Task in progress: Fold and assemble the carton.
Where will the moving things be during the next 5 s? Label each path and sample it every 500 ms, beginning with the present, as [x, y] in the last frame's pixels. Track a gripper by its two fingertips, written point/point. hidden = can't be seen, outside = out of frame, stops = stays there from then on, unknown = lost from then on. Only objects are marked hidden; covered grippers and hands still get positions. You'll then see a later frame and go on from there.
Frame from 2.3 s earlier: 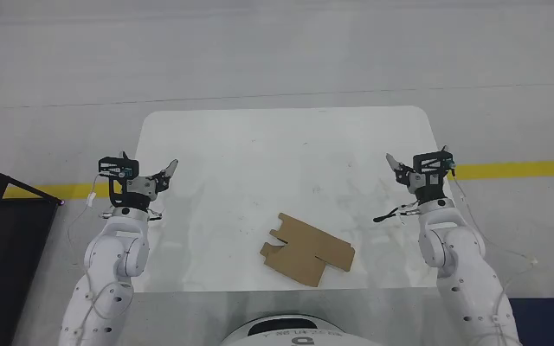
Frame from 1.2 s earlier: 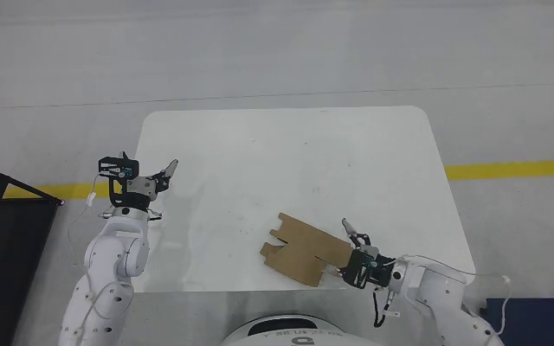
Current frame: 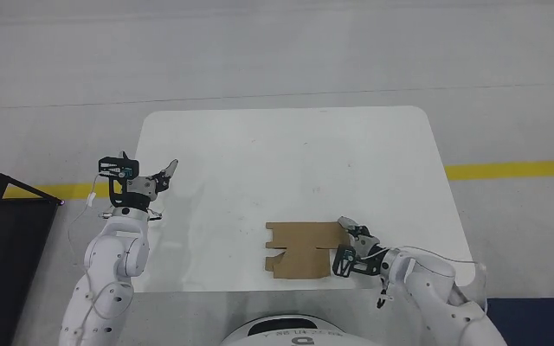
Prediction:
brown cardboard carton: [304, 248] [318, 188] [332, 127] [333, 116] [327, 113] [318, 107] [309, 102] [285, 119] [268, 139] [263, 156] [260, 171]
robot's left gripper: [122, 154]/[179, 162] [122, 154]/[179, 162] [122, 154]/[180, 162] [122, 154]/[180, 162] [122, 154]/[180, 162] [122, 154]/[180, 162] [122, 154]/[180, 162] [122, 154]/[180, 162] [163, 154]/[205, 166] [200, 142]/[218, 164] [235, 150]/[232, 177]
robot's right gripper: [331, 252]/[342, 215] [327, 215]/[328, 212] [370, 123]/[370, 123] [378, 117]/[378, 117] [338, 109]/[338, 109] [274, 142]/[274, 141] [284, 139]/[284, 139] [286, 139]/[286, 138] [284, 161]/[284, 161] [276, 177]/[277, 177] [269, 206]/[270, 206]

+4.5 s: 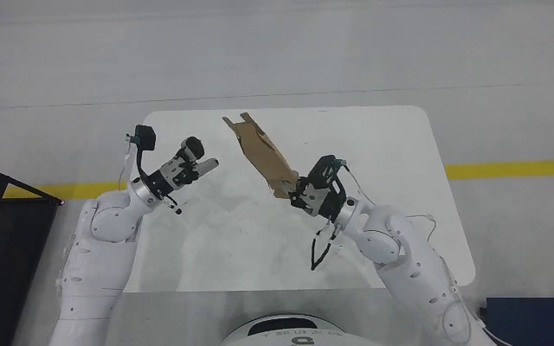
brown cardboard carton: [263, 156] [260, 171] [258, 172] [256, 173] [256, 174] [259, 177] [261, 177] [259, 173] [258, 169] stops
robot's left gripper: [200, 142]/[218, 164] [235, 150]/[232, 177] [234, 146]/[228, 158] [229, 149]/[229, 150] [222, 145]/[222, 145] [226, 150]/[226, 150] [228, 152]/[228, 153] [228, 150]/[223, 158] [232, 161]/[221, 183] [233, 160]/[221, 181] [235, 158]/[223, 178]
robot's right gripper: [276, 177]/[277, 177] [269, 206]/[270, 206] [268, 209]/[268, 209] [267, 212]/[267, 212] [272, 216]/[272, 194] [279, 211]/[280, 184] [280, 189]/[281, 179] [285, 176]/[285, 176] [282, 169]/[282, 169] [272, 168]/[272, 167] [267, 175]/[268, 175]

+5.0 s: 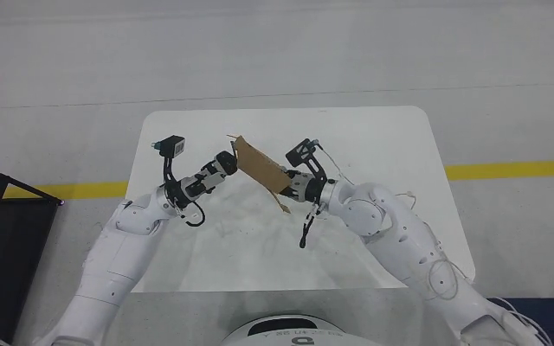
brown cardboard carton: [261, 169] [270, 183] [277, 184] [277, 168] [258, 165] [250, 170] [246, 175] [249, 181] [254, 196] [259, 196] [275, 192]
robot's left gripper: [235, 158]/[223, 178] [212, 156]/[206, 174] [193, 152]/[188, 172] [185, 153]/[188, 177] [195, 150]/[207, 196] [221, 151]/[238, 204] [225, 150]/[244, 194] [224, 151]/[242, 193] [196, 142]/[217, 179] [206, 144]/[229, 184] [202, 143]/[224, 178]
robot's right gripper: [267, 175]/[268, 175] [285, 185]/[285, 185] [291, 169]/[291, 169] [275, 168]/[274, 168] [264, 165]/[264, 165] [255, 182]/[255, 182] [253, 189]/[253, 189] [254, 194]/[254, 194] [273, 196]/[273, 197] [275, 199]/[275, 199] [290, 193]/[290, 194]

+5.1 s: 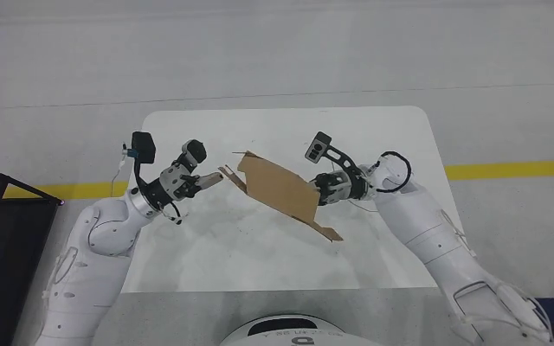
brown cardboard carton: [279, 191] [286, 164] [292, 147] [288, 138] [298, 130] [307, 122] [320, 129] [313, 147] [291, 165] [269, 182] [263, 180]
robot's left gripper: [202, 144]/[223, 179] [188, 145]/[221, 174] [184, 146]/[218, 172] [184, 146]/[218, 172] [184, 146]/[218, 172] [184, 146]/[218, 172] [184, 146]/[218, 172] [192, 149]/[227, 179] [223, 163]/[247, 210] [225, 159]/[242, 209] [222, 159]/[236, 200]
robot's right gripper: [291, 194]/[291, 194] [300, 156]/[299, 157] [300, 157]/[300, 158] [292, 151]/[292, 151] [325, 130]/[325, 130] [331, 124]/[331, 124] [346, 122]/[346, 122] [332, 138]/[332, 138] [303, 156]/[304, 156] [287, 173]/[288, 172] [287, 171]/[287, 170]

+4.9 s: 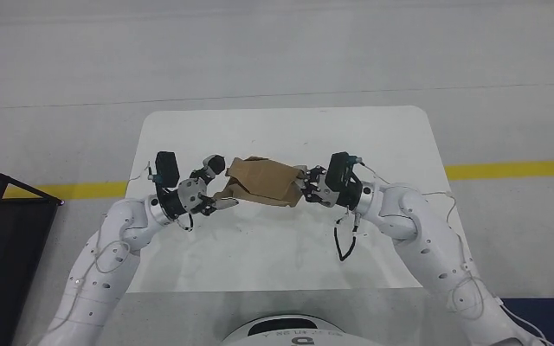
brown cardboard carton: [262, 182] [264, 174] [253, 156] [256, 158] [262, 165] [264, 170] [280, 161] [256, 185] [265, 163] [245, 176] [253, 168]
robot's left gripper: [222, 157]/[238, 204] [230, 176]/[231, 177] [219, 163]/[220, 163] [223, 162]/[223, 162] [228, 168]/[228, 169] [229, 171]/[229, 171] [212, 155]/[225, 195] [230, 159]/[245, 203] [230, 161]/[242, 205] [232, 155]/[243, 196] [225, 152]/[237, 190]
robot's right gripper: [284, 173]/[284, 173] [289, 168]/[289, 168] [302, 164]/[317, 143] [290, 216]/[294, 164] [282, 203]/[278, 163] [276, 183]/[275, 178] [286, 169]/[286, 168] [269, 193]/[269, 193] [274, 169]/[274, 169] [250, 193]/[250, 192] [255, 176]/[255, 176]

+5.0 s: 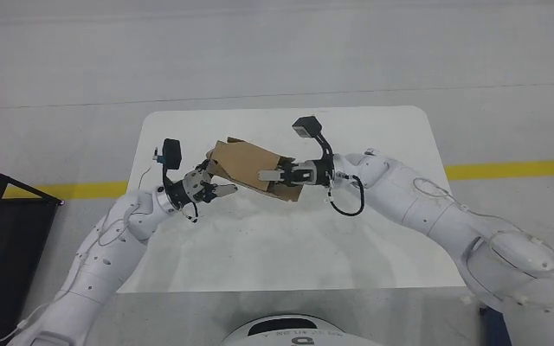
brown cardboard carton: [253, 168] [227, 189] [233, 186] [270, 171] [307, 156] [325, 162] [316, 160] [310, 161] [308, 166] [307, 172] [306, 179]
robot's left gripper: [225, 152]/[237, 190] [219, 148]/[227, 181] [219, 148]/[227, 182] [206, 139]/[212, 169] [191, 135]/[199, 161] [219, 147]/[213, 176] [243, 156]/[240, 188] [255, 149]/[251, 181] [258, 145]/[255, 171] [263, 145]/[261, 171] [267, 145]/[268, 173]
robot's right gripper: [255, 176]/[255, 176] [242, 187]/[242, 187] [242, 187]/[242, 187] [254, 175]/[253, 175] [312, 150]/[312, 150] [336, 148]/[335, 148] [321, 147]/[321, 147] [317, 144]/[317, 145] [312, 151]/[312, 151] [310, 158]/[310, 158] [305, 166]/[304, 167]

